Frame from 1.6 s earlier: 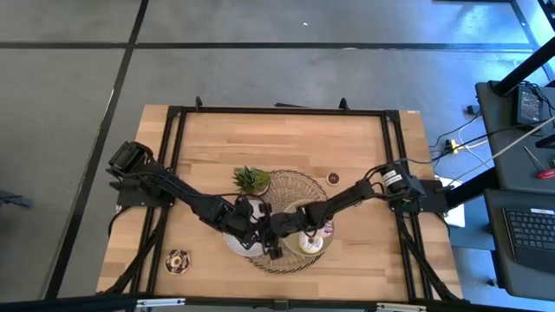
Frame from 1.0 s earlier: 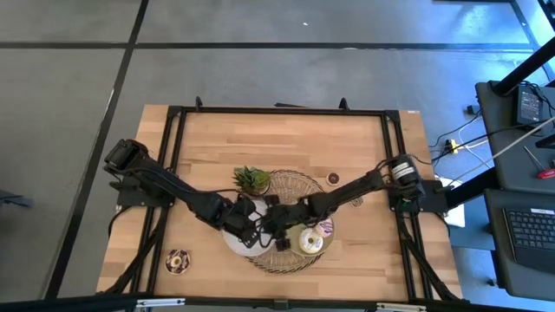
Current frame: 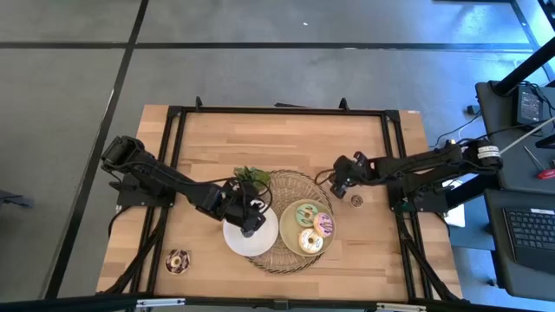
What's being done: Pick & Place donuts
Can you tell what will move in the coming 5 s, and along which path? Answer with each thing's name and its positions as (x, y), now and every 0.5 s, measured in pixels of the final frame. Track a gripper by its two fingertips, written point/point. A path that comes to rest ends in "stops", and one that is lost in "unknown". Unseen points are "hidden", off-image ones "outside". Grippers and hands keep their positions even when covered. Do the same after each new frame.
small chocolate donut: hidden hidden hidden hidden (298, 185) (291, 187) (287, 189) stops
robot's left gripper: (256, 198)/(261, 204) (256, 198)/(261, 204) (256, 198)/(261, 204) (257, 198)/(262, 204) (279, 195)/(283, 201) (286, 189)/(289, 193) (286, 187)/(289, 191) (286, 188)/(289, 194) (284, 185)/(290, 196) (282, 179)/(289, 189) (284, 183)/(289, 190)
robot's right gripper: (334, 176)/(338, 171) (334, 178)/(339, 172) (334, 179)/(338, 174) (333, 175)/(333, 175) (302, 178)/(302, 178) (292, 185)/(292, 185) stops

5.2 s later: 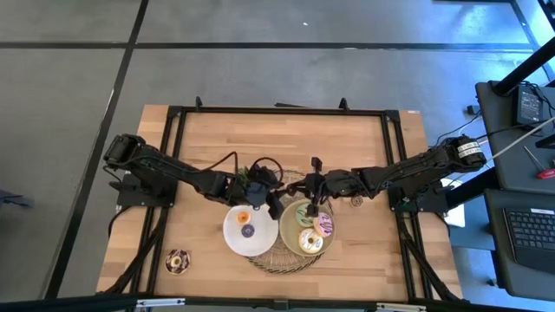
small chocolate donut: (284, 190) (276, 200) (269, 210) hidden hidden hidden hidden hidden hidden (266, 231) hidden
robot's left gripper: (285, 184)/(288, 189) (286, 187)/(286, 187) (272, 209)/(272, 209) (262, 218)/(262, 218) (257, 217)/(257, 217) (260, 215)/(261, 216) (259, 216)/(260, 217) (257, 216)/(260, 219) (256, 215)/(260, 221) (253, 215)/(258, 220) (259, 214)/(263, 220)
robot's right gripper: (290, 188)/(290, 187) (291, 191)/(291, 186) (310, 183)/(312, 172) (312, 183)/(315, 173) stops

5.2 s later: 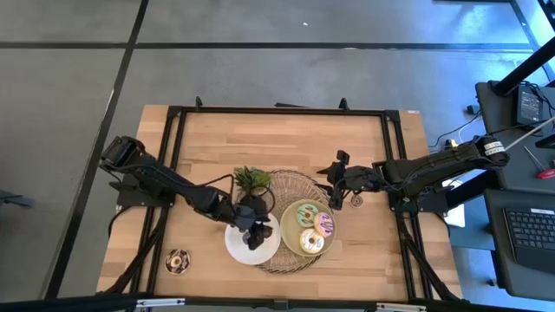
robot's left gripper: (271, 221)/(273, 229) (276, 229)/(276, 237) (275, 228)/(274, 236) (275, 231)/(274, 239) (272, 228)/(271, 237) (268, 225)/(268, 233) (263, 223)/(263, 232) (264, 221)/(264, 229) (267, 210)/(269, 218) (280, 223)/(281, 231) (283, 225)/(284, 233)
robot's right gripper: (315, 184)/(317, 174) (315, 184)/(317, 173) (315, 183)/(317, 173) (314, 183)/(316, 172) (314, 183)/(316, 172) (314, 183)/(316, 172) (315, 184)/(318, 173) (321, 185)/(323, 175) (349, 193)/(354, 185) (359, 198)/(365, 191) (360, 202)/(366, 195)

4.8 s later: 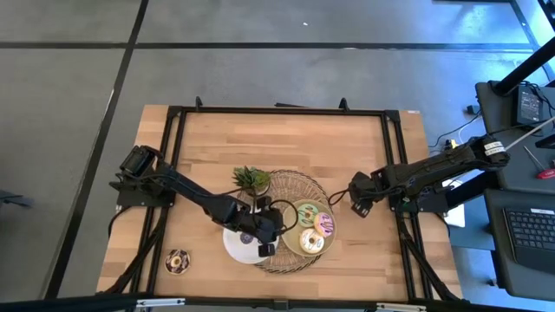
small brown sprinkled donut: hidden hidden hidden hidden hidden hidden (328, 179) (310, 177) (306, 178) stops
robot's left gripper: (283, 225)/(284, 233) (283, 225)/(284, 232) (283, 225)/(283, 232) (282, 225)/(283, 232) (282, 225)/(283, 232) (282, 227)/(283, 234) (290, 195)/(293, 200) (303, 180)/(306, 184) (301, 178)/(304, 182) (301, 177)/(304, 182) (298, 174)/(305, 184)
robot's right gripper: (361, 202)/(366, 195) (358, 202)/(364, 196) (355, 200)/(360, 196) (350, 196)/(355, 193) (352, 198)/(356, 194) (353, 195)/(353, 195) (325, 174)/(326, 174) (310, 175)/(311, 174) stops

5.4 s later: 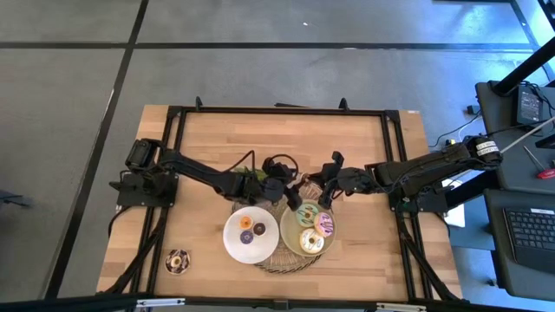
small brown sprinkled donut: (304, 178) (304, 178) (304, 178) (304, 177) (304, 177) (286, 199) (263, 227) hidden hidden hidden hidden
robot's left gripper: (297, 170)/(305, 181) (295, 171)/(302, 179) (299, 173)/(304, 180) (300, 175)/(302, 178) (301, 176)/(302, 178) (275, 209)/(275, 209) (258, 235)/(258, 236) (252, 232)/(252, 233) (250, 227)/(250, 228) (250, 226)/(251, 228) (245, 221)/(248, 227)
robot's right gripper: (309, 178)/(309, 177) (308, 177)/(308, 177) (307, 177)/(308, 177) (307, 177)/(308, 177) (307, 180)/(308, 175) (316, 178)/(319, 166) stops

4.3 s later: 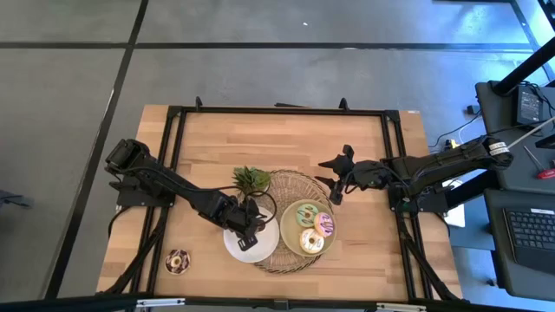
large striped chocolate donut: (178, 262) (178, 262) (178, 262) (178, 262) hidden hidden hidden hidden hidden hidden (212, 232)
robot's left gripper: (250, 226)/(251, 228) (247, 224)/(249, 229) (244, 219)/(247, 225) (222, 230)/(225, 236) (190, 250)/(195, 254) (176, 251)/(183, 257) (175, 252)/(181, 258) (169, 255)/(172, 262) (173, 253)/(174, 259) (176, 253)/(176, 253) (210, 229)/(210, 229)

